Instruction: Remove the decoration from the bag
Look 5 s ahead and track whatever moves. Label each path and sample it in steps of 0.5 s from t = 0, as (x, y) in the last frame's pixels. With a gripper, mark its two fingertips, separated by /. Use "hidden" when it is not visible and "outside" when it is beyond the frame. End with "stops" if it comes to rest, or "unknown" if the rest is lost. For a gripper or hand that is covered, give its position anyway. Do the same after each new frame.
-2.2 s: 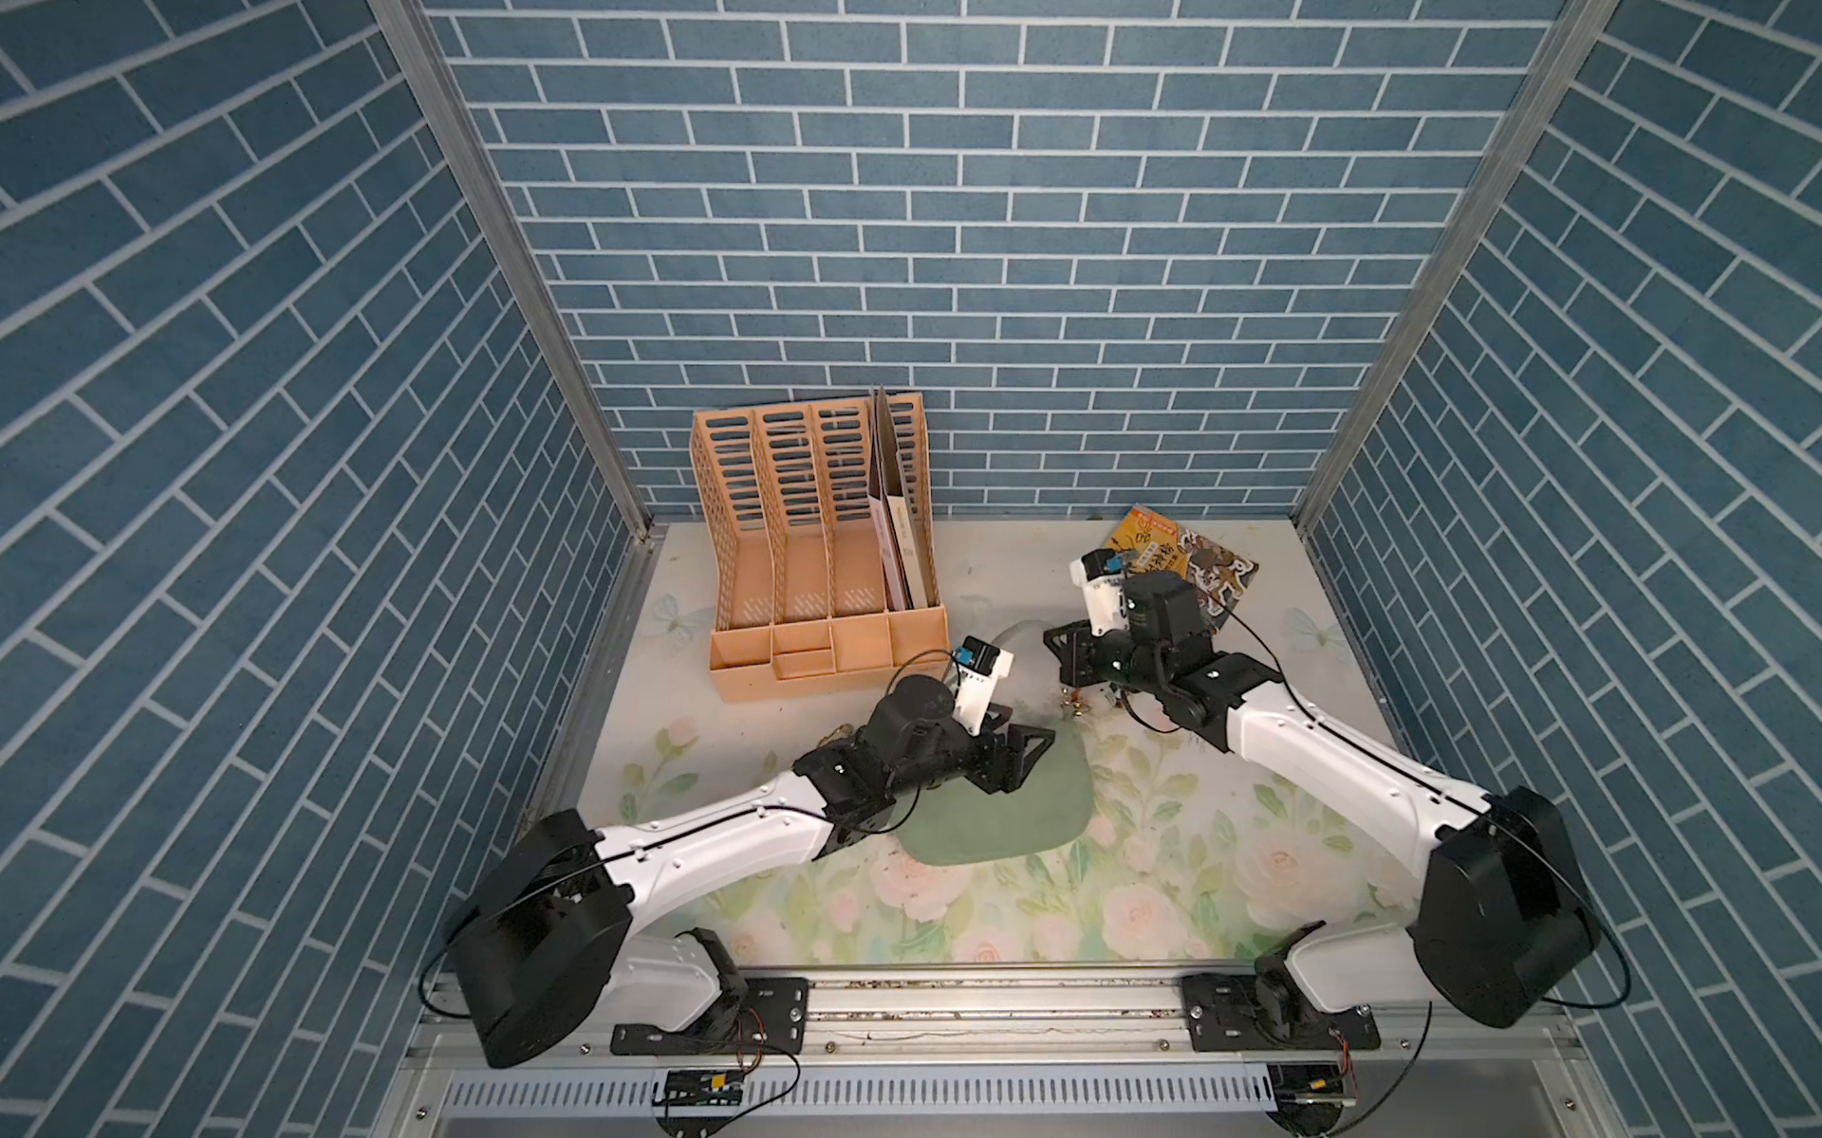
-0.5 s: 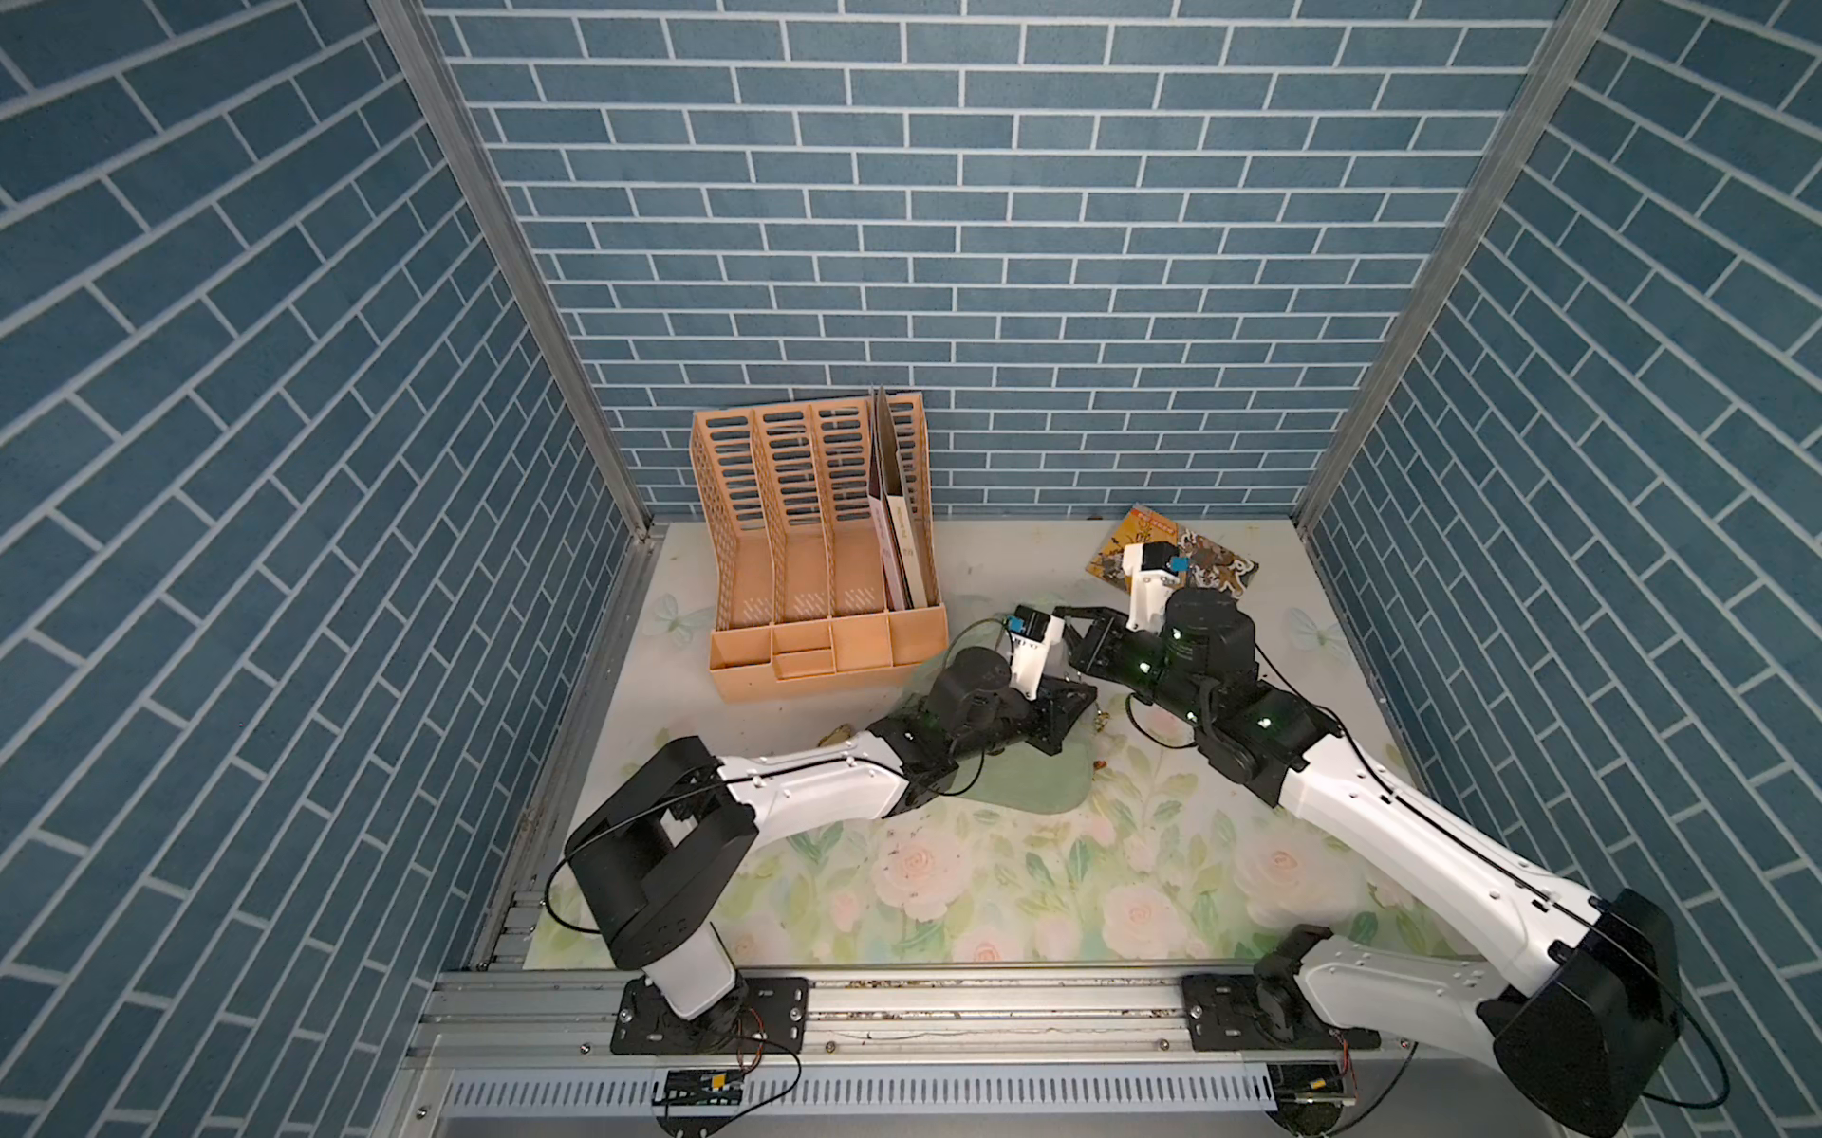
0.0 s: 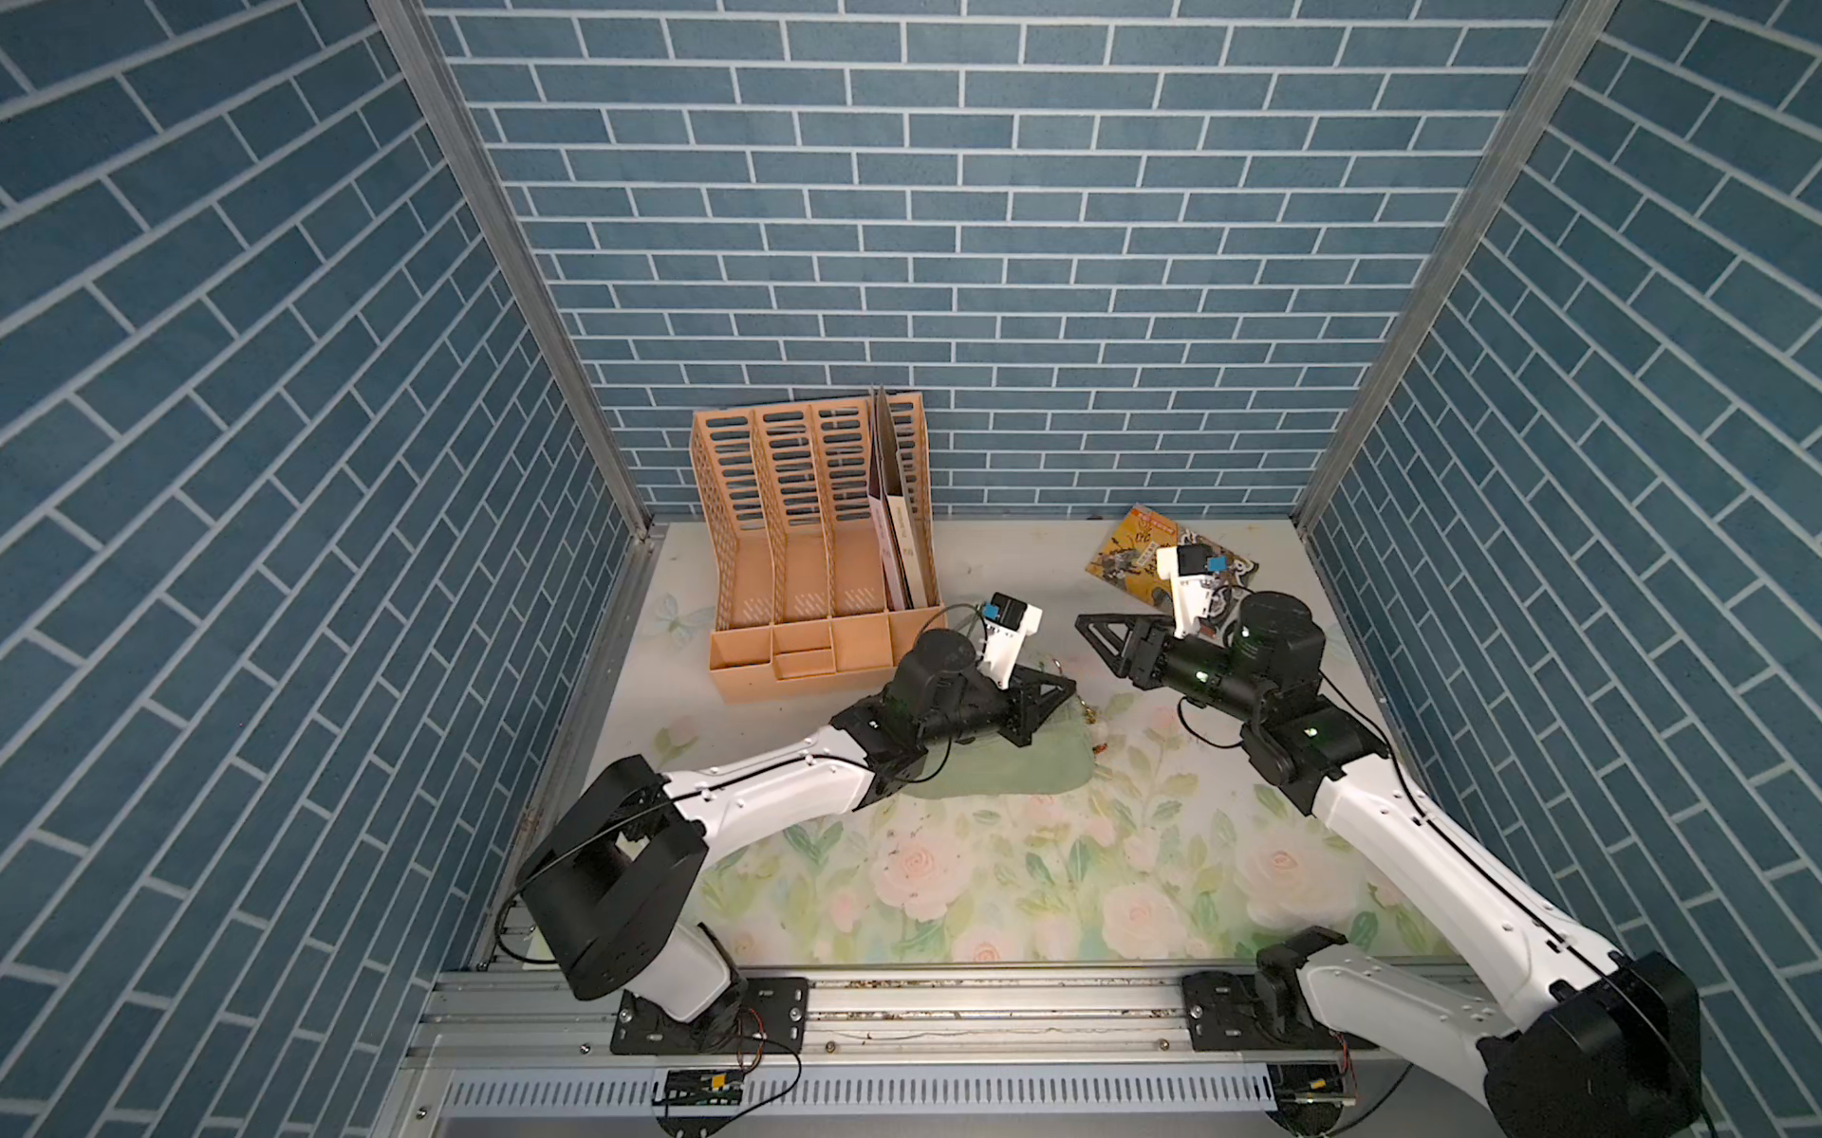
green fabric bag: (994, 734) (954, 751) (955, 753) (956, 754) stops
robot's left gripper: (1069, 684)/(1073, 686) (1039, 687)/(1042, 690) (1048, 701)/(1050, 704) (1046, 710)/(1048, 714) (1045, 706)/(1047, 710) (1034, 694)/(1039, 701) (1027, 690)/(1039, 705) (1023, 695)/(1035, 708) stops
robot's right gripper: (1076, 621)/(1093, 621) (1091, 740)/(1101, 732) (1059, 750)/(1069, 736) (1041, 755)/(1049, 740) (1039, 739)/(1046, 729) (1045, 730)/(1049, 725) (1034, 717)/(1039, 713) (1039, 716)/(1044, 712) stops

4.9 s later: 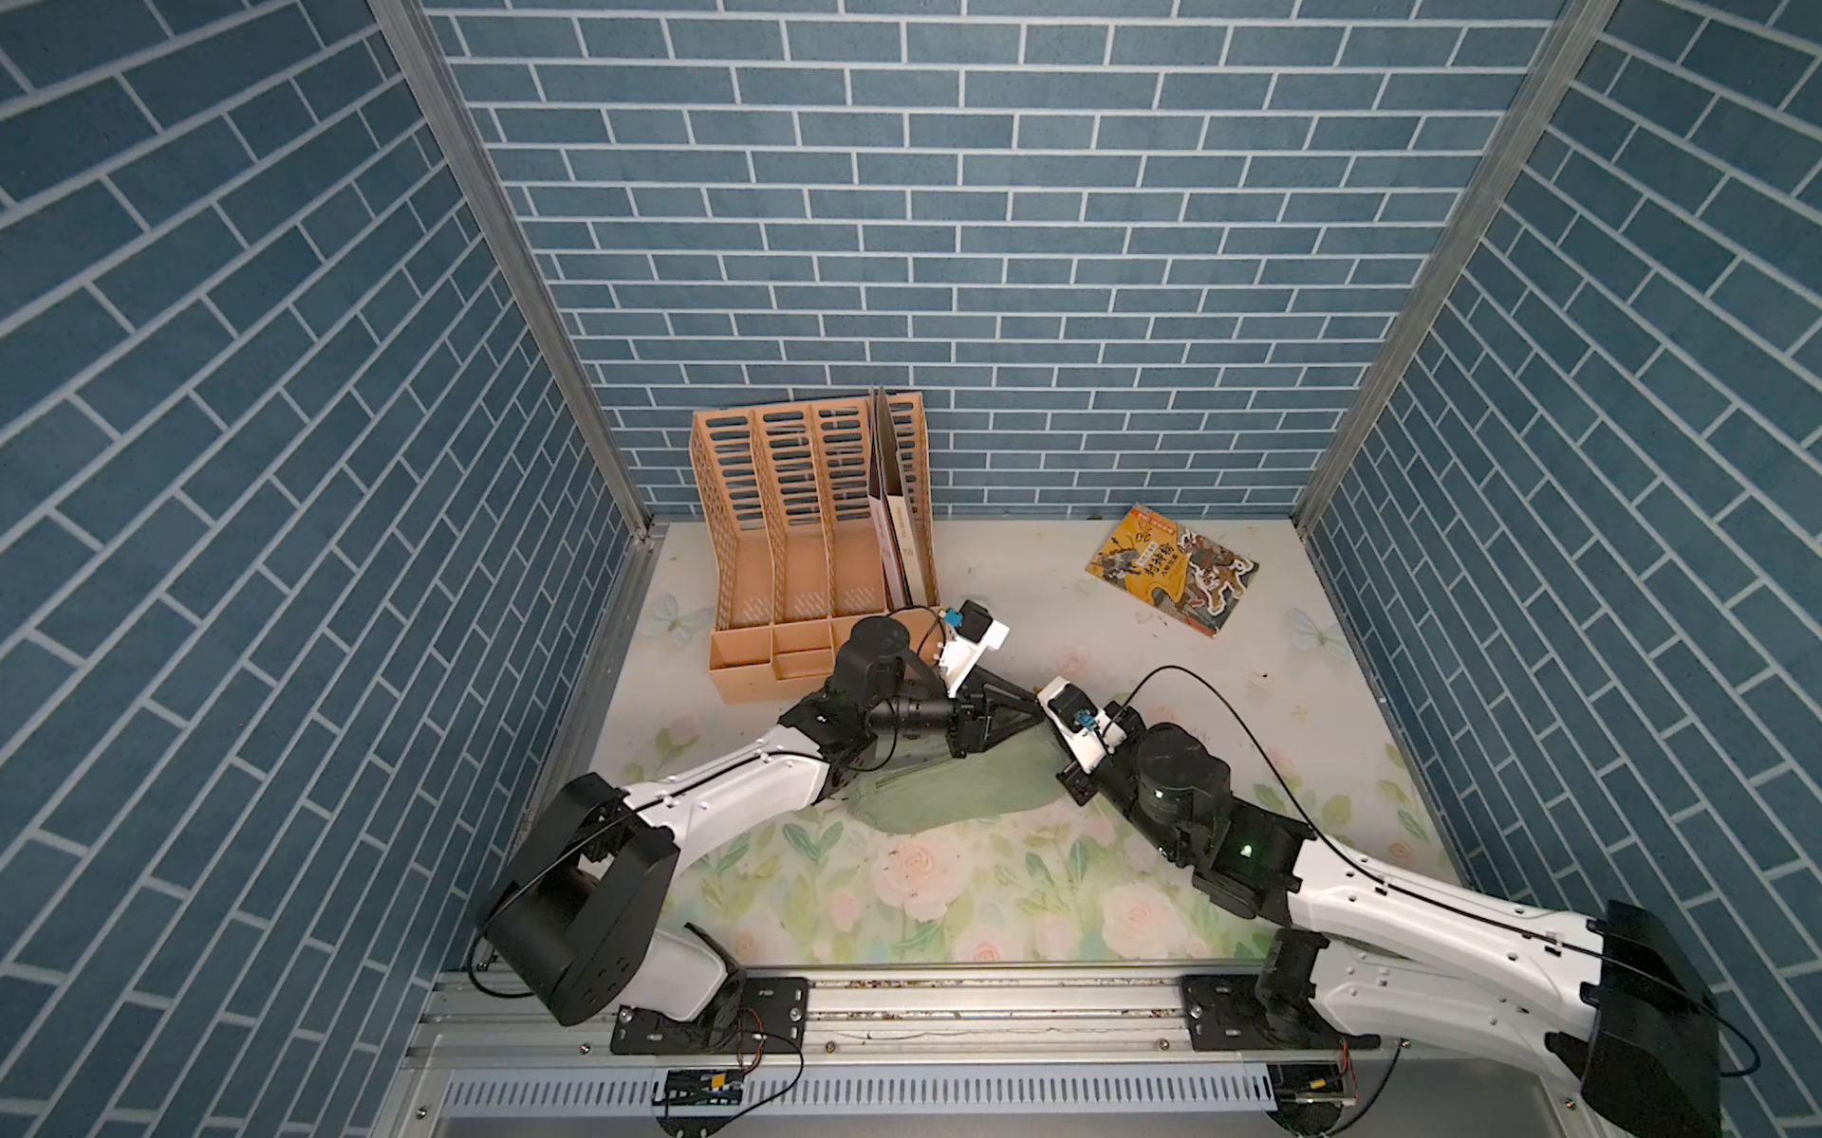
green fabric bag: (954, 768) (955, 766) (956, 763) (958, 757) (961, 742) stops
robot's left gripper: (1035, 701)/(1044, 716) (1023, 697)/(1037, 720) (1016, 686)/(1030, 712) (1022, 692)/(1025, 699) (1012, 662)/(1017, 668) (1008, 657)/(1014, 664) (1009, 660)/(1015, 666) (991, 657)/(996, 665) (1003, 673)/(1007, 682) stops
robot's right gripper: (1040, 706)/(1045, 701) (1033, 700)/(1037, 695) (1027, 692)/(1031, 687) (1032, 693)/(1035, 688) (1035, 675)/(1040, 671) (1035, 671)/(1040, 667) (1017, 678)/(1027, 670) (1015, 692)/(1036, 668) (1032, 711)/(1046, 685) (1009, 720)/(1024, 689) (1003, 718)/(1015, 689)

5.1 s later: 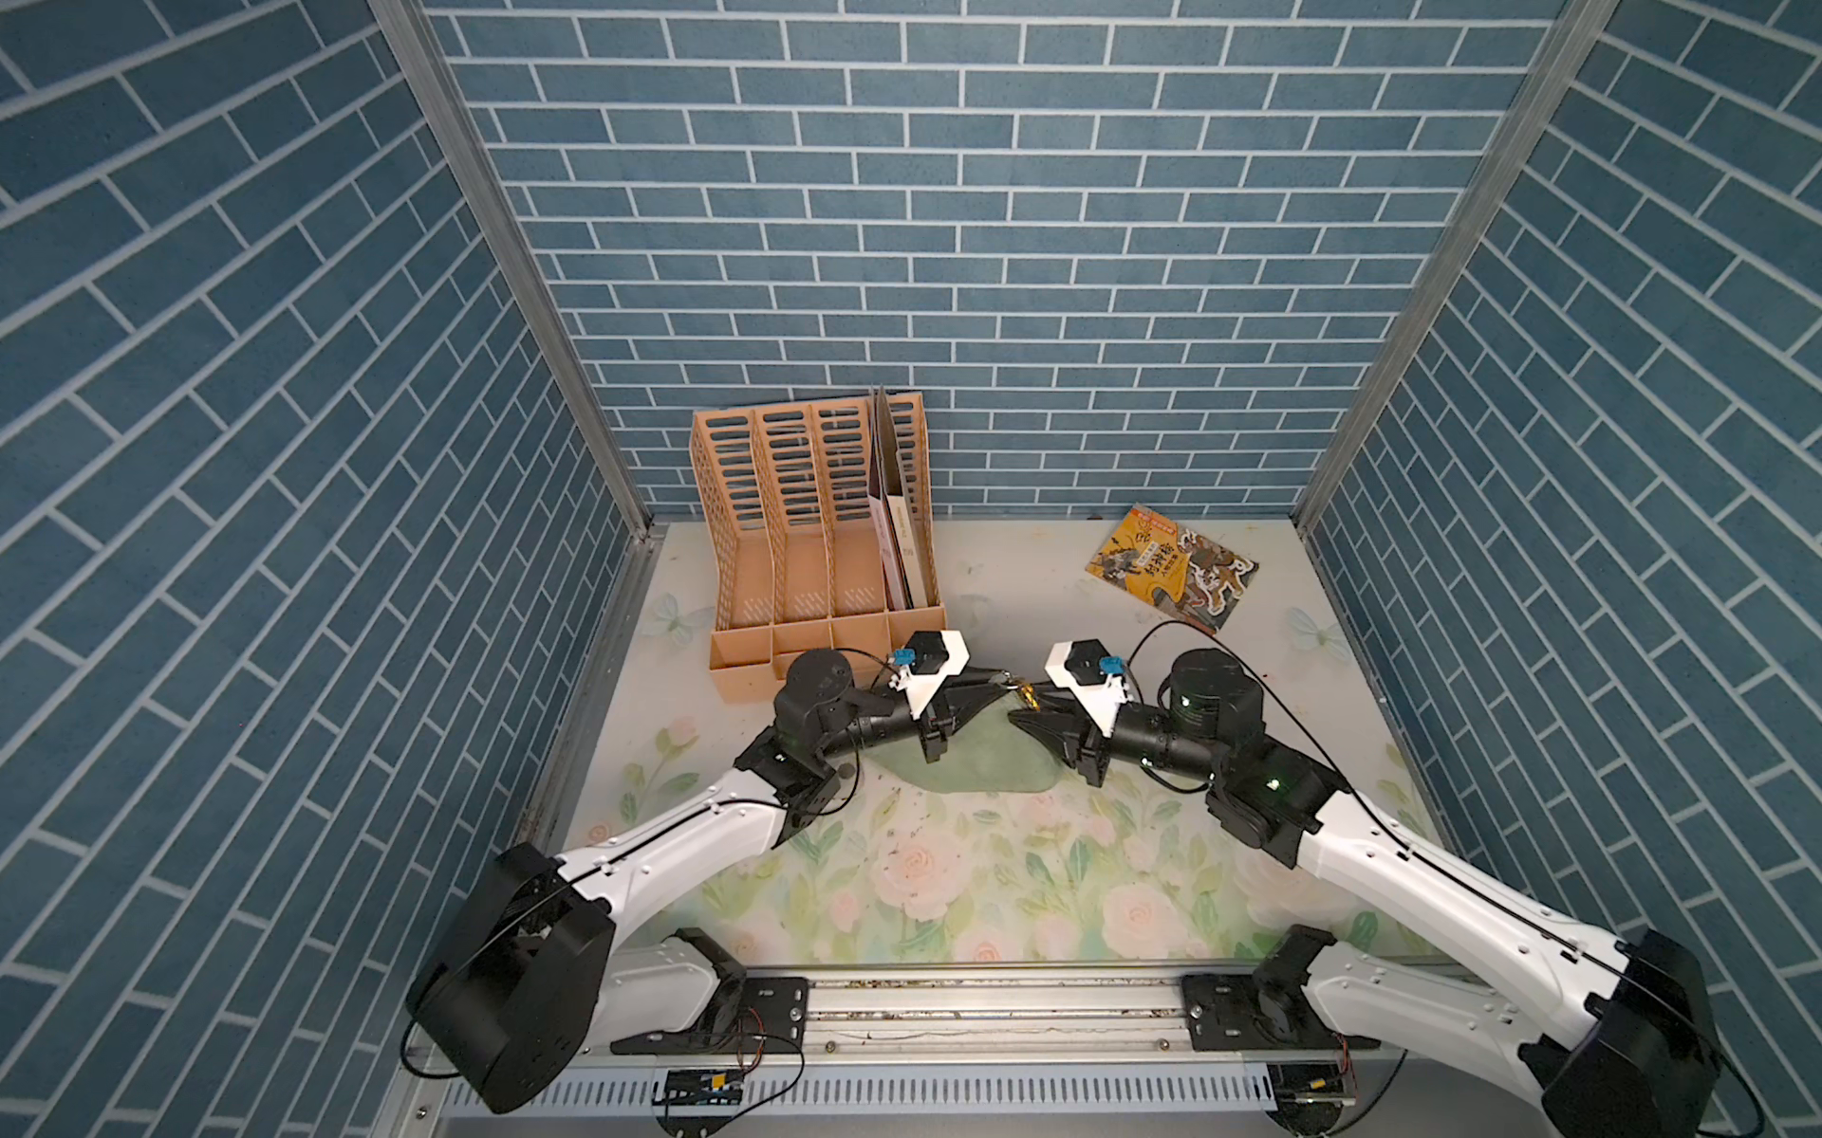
green fabric bag: (968, 734) (974, 734) (1022, 731) (1025, 728) (1016, 725) (986, 703) (982, 699) (990, 715) stops
red and white plush charm: (1028, 697) (1036, 677) hidden hidden hidden hidden (1016, 640) (1030, 659) (1039, 671) stops
robot's left gripper: (1006, 677)/(1009, 686) (1012, 662)/(1016, 672) (1011, 654)/(1026, 681) (1023, 663)/(1038, 695) (1028, 664)/(1030, 667) (1015, 634)/(1018, 637) (996, 632)/(1000, 635) (1002, 653)/(1005, 658) stops
robot's right gripper: (1009, 717)/(1018, 694) (1038, 683)/(1042, 677) (1050, 668)/(1055, 662) (1044, 668)/(1048, 662) (1044, 672)/(1048, 665) (1044, 653)/(1050, 644) (1000, 695)/(1019, 675) (1039, 661)/(1061, 635) (1035, 704)/(1051, 672) (1039, 701)/(1053, 670) (1032, 696)/(1035, 688)

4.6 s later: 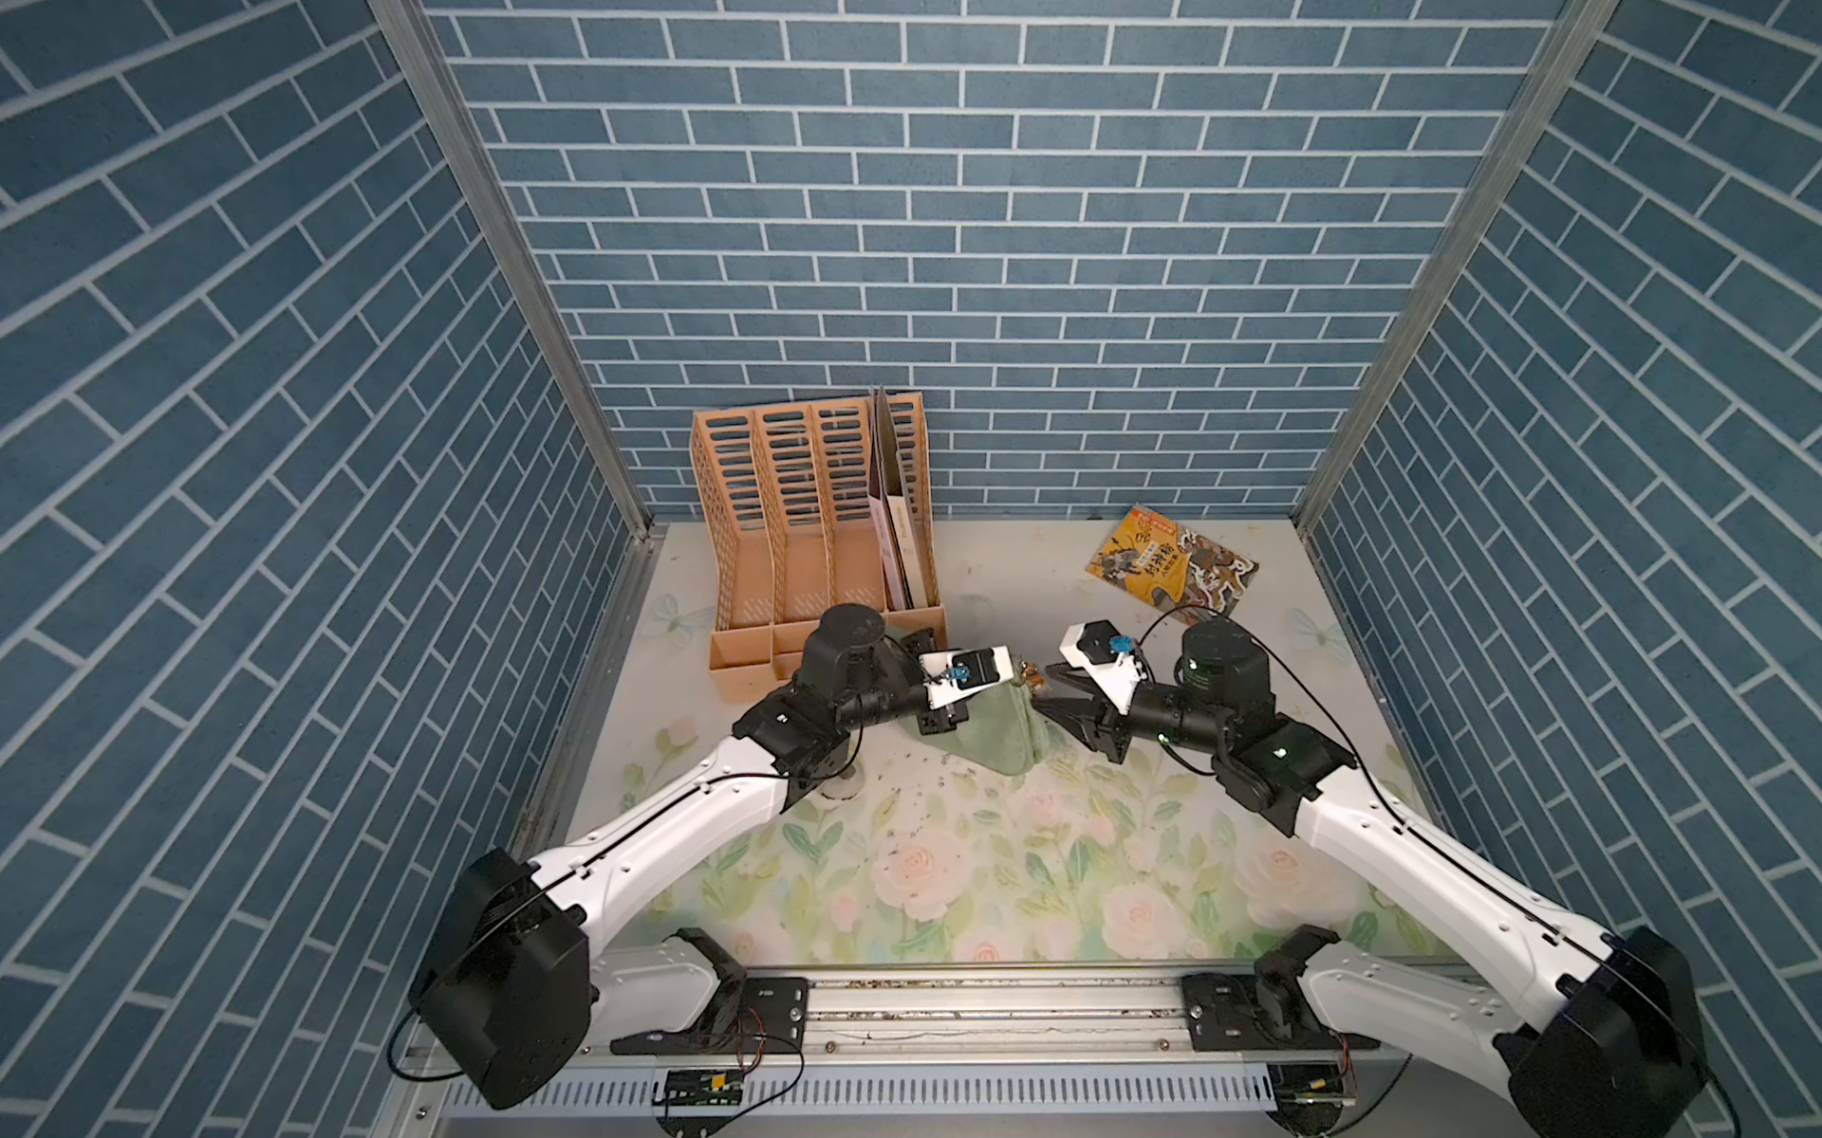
green fabric bag: (982, 720) (974, 717) (948, 692) (922, 668) (928, 668) (942, 675) (957, 681) (966, 685) (971, 690) stops
red and white plush charm: (1033, 677) (1036, 683) (1030, 693) (1023, 703) (1019, 706) (1015, 707) (1011, 708) (1020, 720) (1015, 727) (1018, 725) (1028, 716)
robot's left gripper: (1007, 662)/(1009, 668) (1008, 646)/(1010, 652) (1006, 623)/(1010, 628) (995, 604)/(999, 607) (984, 599)/(988, 602) (985, 607)/(990, 611) (1008, 628)/(1012, 633) (1019, 642)/(1022, 647) (1023, 650)/(1025, 655) (1019, 649)/(1022, 654) (1013, 632)/(1016, 637)
robot's right gripper: (1034, 702)/(1048, 673) (1038, 696)/(1040, 693) (1068, 657)/(1071, 654) (1032, 666)/(1036, 664) (1001, 683)/(1021, 678) (1025, 684)/(1034, 676) (1007, 685)/(1023, 663) (1007, 694)/(1019, 667) (1002, 701)/(1008, 675) (1010, 700)/(1015, 677) (1025, 665)/(1029, 661)

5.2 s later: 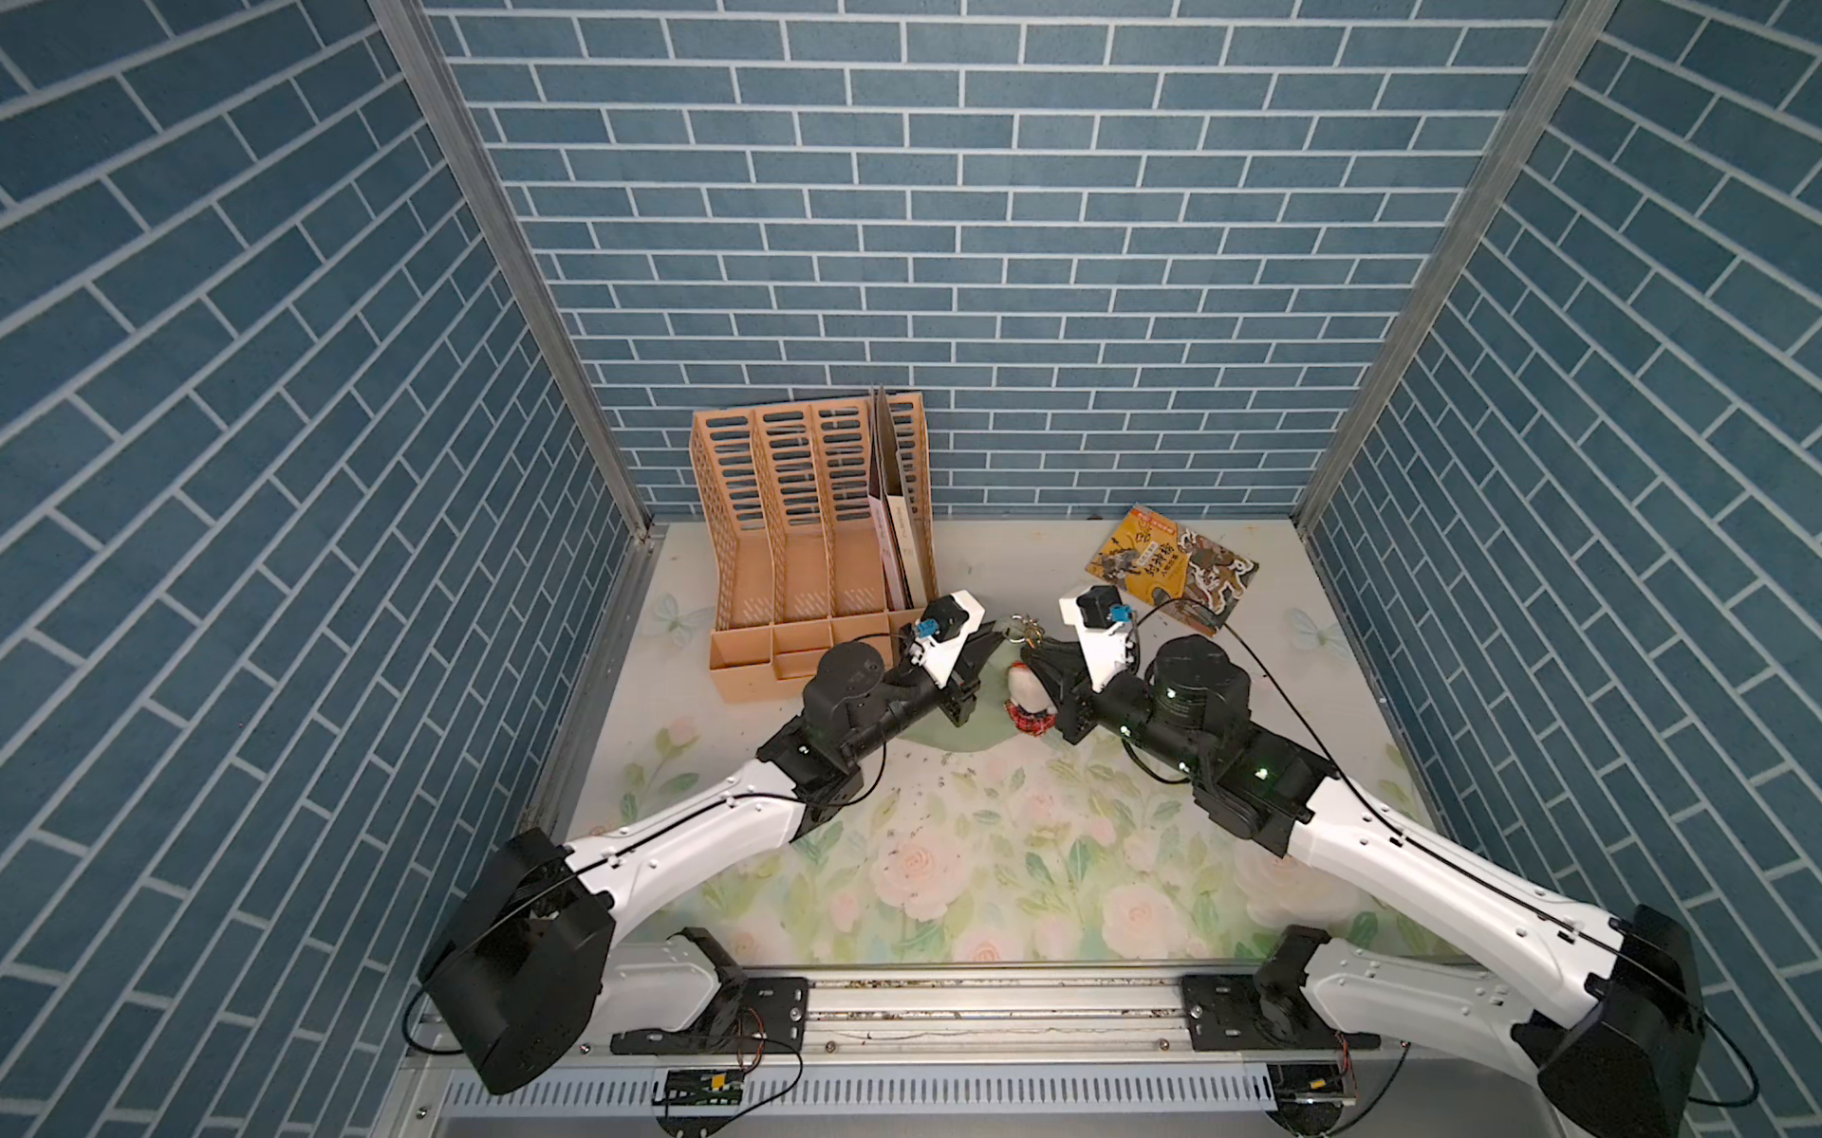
green fabric bag: (971, 697) (956, 726) (963, 739) (971, 752) (971, 742) (971, 740) (971, 740) (973, 728) (974, 715) stops
red and white plush charm: (1031, 700) (1036, 711) hidden hidden hidden hidden (1070, 700) (1063, 687) (1042, 689) (1027, 697) (1020, 699)
robot's left gripper: (1001, 625)/(1005, 629) (995, 661)/(1008, 674) (1009, 647)/(1030, 682) (1026, 643)/(1034, 687) (1040, 652)/(1042, 688) (1037, 637)/(1041, 679) (1042, 647)/(1045, 680) (1036, 640)/(1039, 648) (1032, 622)/(1036, 631) stops
robot's right gripper: (1025, 650)/(1030, 647) (1045, 654)/(1050, 649) (1047, 651)/(1051, 645) (1042, 652)/(1045, 646) (1038, 653)/(1040, 646) (1037, 652)/(1040, 645) (1036, 650)/(1038, 643) (1054, 646)/(1057, 640) (1042, 644)/(1047, 636) (1022, 683)/(1039, 659) (1045, 696)/(1070, 669)

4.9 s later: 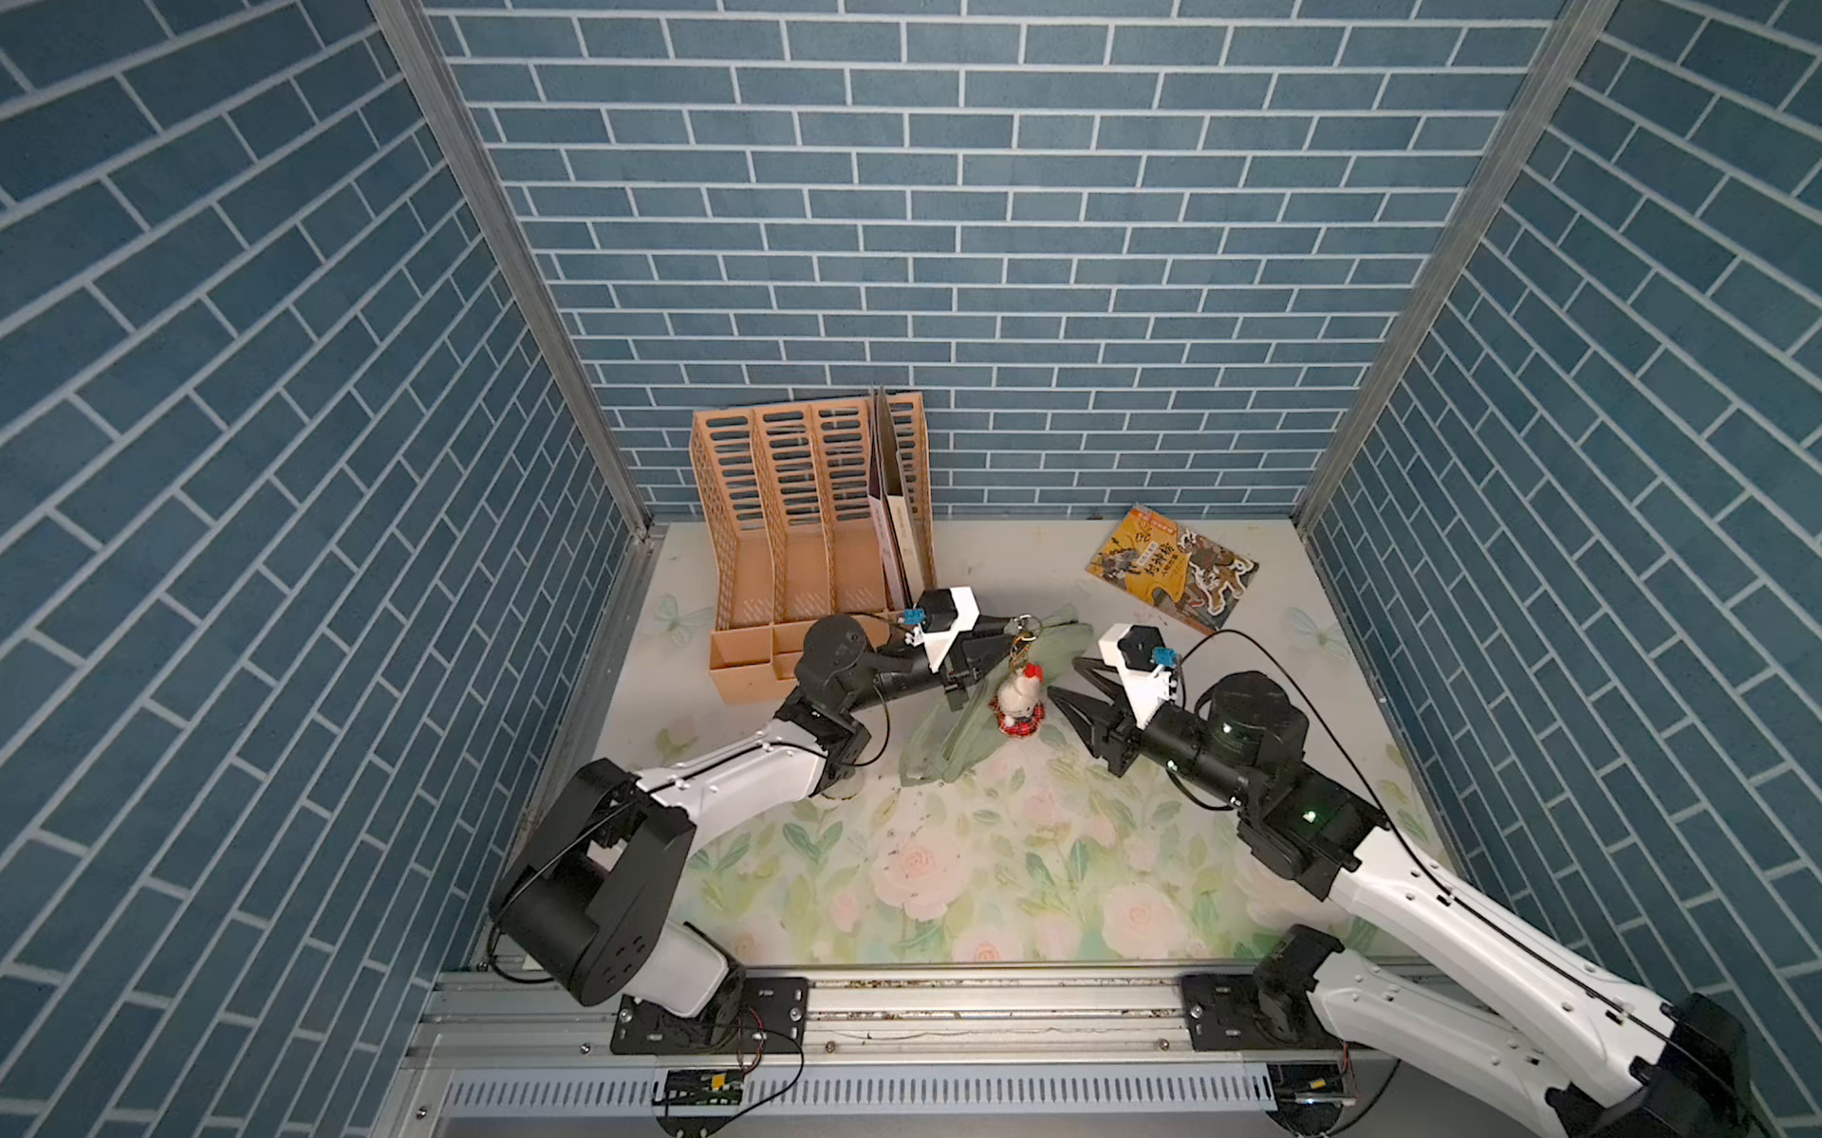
robot's right gripper: (1049, 689)/(1073, 663) (1018, 688)/(1047, 658) (1010, 678)/(1036, 653) (1005, 667)/(1027, 648) (1008, 661)/(1023, 648) stops

